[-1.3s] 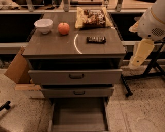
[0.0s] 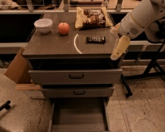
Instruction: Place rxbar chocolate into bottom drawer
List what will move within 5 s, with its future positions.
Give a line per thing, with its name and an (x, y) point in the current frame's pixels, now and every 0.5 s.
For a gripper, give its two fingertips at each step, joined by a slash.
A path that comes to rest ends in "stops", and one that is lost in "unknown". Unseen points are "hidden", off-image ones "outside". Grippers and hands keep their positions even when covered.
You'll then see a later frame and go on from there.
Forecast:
robot gripper with yellow fingers: (113, 59)/(111, 31) (111, 56)/(109, 30) (108, 53)/(108, 29) (104, 51)/(104, 29) (101, 49)/(102, 28) (99, 48)/(101, 28) (97, 47)/(101, 28) (96, 48)/(100, 30) (96, 48)/(100, 31) (95, 46)/(97, 34) (95, 43)/(95, 37)

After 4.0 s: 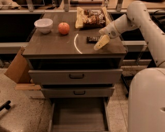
black rxbar chocolate bar: (96, 40) (95, 40) (94, 41) (93, 42) (92, 40) (92, 43) (93, 52) (91, 63) (92, 69) (92, 77) (92, 84)
robot gripper with yellow fingers: (96, 48)/(100, 31) (95, 46)/(97, 34) (95, 43)/(95, 37) (94, 44)/(94, 37) (93, 43)/(93, 35) (93, 46)/(93, 38) (94, 55)/(93, 46) (93, 67)/(92, 57) (93, 72)/(92, 62) (94, 81)/(93, 71) (94, 89)/(93, 79)

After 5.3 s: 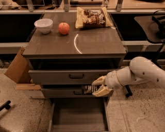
black rxbar chocolate bar: (92, 90) (92, 94) (92, 97) (92, 101) (92, 104) (90, 107) (88, 109) (87, 110) (86, 111) (86, 113) (86, 113)
robot gripper with yellow fingers: (94, 94)/(93, 84) (93, 98)/(93, 89) (93, 101)/(93, 91) (93, 105)/(92, 95) (93, 109)/(92, 100) (91, 111)/(90, 102) (89, 112)/(89, 104) (88, 114)/(88, 106) (87, 115)/(87, 108) (87, 116)/(87, 109) (87, 117)/(86, 109)

